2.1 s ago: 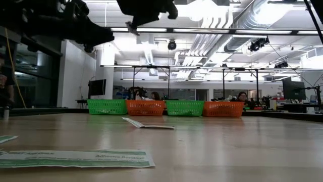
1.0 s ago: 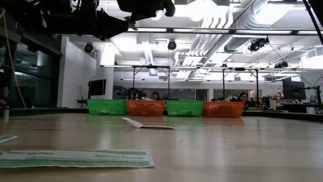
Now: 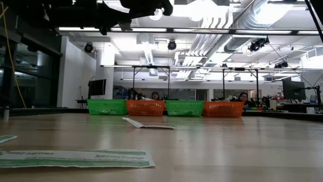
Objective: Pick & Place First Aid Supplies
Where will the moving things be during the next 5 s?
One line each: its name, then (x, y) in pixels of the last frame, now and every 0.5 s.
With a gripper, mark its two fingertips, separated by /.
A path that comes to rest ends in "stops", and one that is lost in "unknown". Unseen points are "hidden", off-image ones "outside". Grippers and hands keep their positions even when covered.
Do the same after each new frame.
small white sachet: (126, 25) (126, 31) (127, 37) (133, 64) (148, 80) (148, 99) stops
robot's left gripper: (130, 17)/(130, 16) (130, 18)/(130, 18) (131, 25)/(131, 25) (138, 57)/(138, 57) (153, 75)/(153, 75) (149, 89)/(151, 87) (151, 63)/(151, 59) (137, 35)/(137, 33) (115, 1)/outside outside outside
robot's right gripper: (126, 17)/(126, 17) (126, 16)/(126, 16) (136, 10)/(140, 11) (161, 19)/(167, 20) (169, 25)/(175, 26) (170, 27)/(177, 28) (165, 31)/(170, 33) (163, 34)/(167, 38) (155, 48)/(157, 54) (142, 76)/(157, 83) (165, 112)/(185, 115)

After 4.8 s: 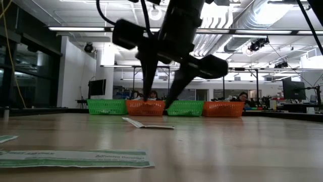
bent green and white bandage packet: (147, 124) (147, 124) (147, 124) (147, 124) (147, 124) (149, 120) (152, 116) (154, 113) (152, 113) (160, 97) (192, 75)
robot's right gripper: (146, 98)/(165, 104) (153, 108)/(177, 114) (152, 133)/(181, 137) (169, 146)/(187, 147) (163, 150)/(191, 152) (164, 154)/(190, 155) (176, 153)/(185, 153) (180, 153)/(180, 153) (166, 129)/(166, 129) (167, 109)/(167, 109) (203, 81)/(203, 81)

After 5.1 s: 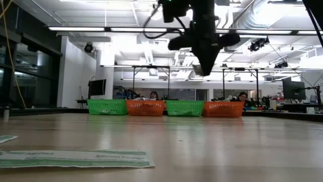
bent green and white bandage packet: (200, 70) (216, 73) (218, 80) (220, 86) (221, 89) (225, 98) stops
robot's left gripper: outside outside outside outside outside outside outside outside outside (62, 16)/(51, 10) (31, 70)/(2, 58)
robot's right gripper: (209, 76)/(209, 76) (224, 75)/(224, 75) (229, 81)/(229, 81) (227, 91)/(227, 91) (229, 91)/(229, 91) (228, 92)/(232, 90) (220, 86)/(225, 84) (206, 63)/(211, 63) (192, 41)/(197, 44) (199, 30)/(205, 33) (212, 18)/(216, 21)

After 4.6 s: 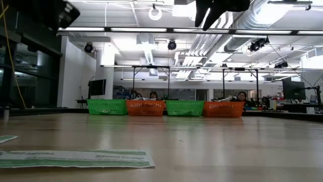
long green and white adhesive bandage packet: (72, 159) (72, 159) (72, 159) (72, 159) (76, 159) (94, 158) (116, 157) stops
green and white bandage packet: (2, 140) (2, 140) (2, 140) (5, 140) (10, 141) (12, 141) (13, 142) (10, 140) (5, 136) stops
white wipe packet: hidden hidden hidden hidden (1, 138) (3, 135) (5, 133) (4, 128) (5, 116) (22, 109) (90, 84)
crinkled white printed packet: hidden hidden hidden hidden hidden (6, 153) (14, 159) (11, 158) (8, 156) stops
robot's left gripper: (57, 27)/(42, 19) (21, 77)/outside outside outside outside outside outside outside outside (9, 113)/(9, 113) (99, 78)/(99, 78)
robot's right gripper: (199, 29)/(206, 32) (214, 17)/(219, 19) (215, 15)/(218, 17) (214, 15)/(217, 17) (214, 14)/(217, 17) (215, 15)/(217, 17) (217, 16)/(220, 18) (217, 16)/(219, 17) (211, 11)/(213, 14) outside outside

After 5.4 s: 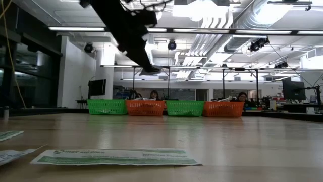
green and white bandage packet: (5, 136) (5, 136) (5, 136) (5, 136) (5, 136) (5, 136) (5, 136) (5, 136) (5, 136) (7, 136) (11, 132)
white wipe packet: (150, 70) (143, 79) (142, 93) (143, 95) stops
robot's left gripper: (150, 70)/(150, 70) (143, 78)/(143, 78) (142, 92)/(142, 92) (144, 90)/(146, 90) (156, 69)/(157, 68) (148, 48)/(149, 46) (123, 53)/(124, 49) (41, 88)/(28, 82) (8, 132)/outside outside outside
robot's right gripper: outside outside outside outside/(195, 2) (193, 1)/(197, 4) outside outside outside stops

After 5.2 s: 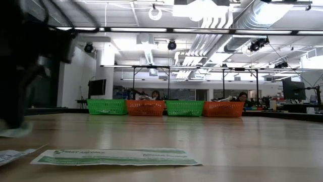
green and white bandage packet: (12, 130) hidden hidden hidden hidden hidden hidden hidden hidden (218, 52) (221, 68)
robot's left gripper: (15, 130)/(15, 130) (110, 61)/(110, 61) outside outside outside outside outside outside outside (130, 22)/(134, 25) (167, 39)/(168, 38)
robot's right gripper: outside outside outside outside outside outside outside outside (211, 17)/(211, 17) (217, 54)/(217, 54) (222, 75)/(222, 75)

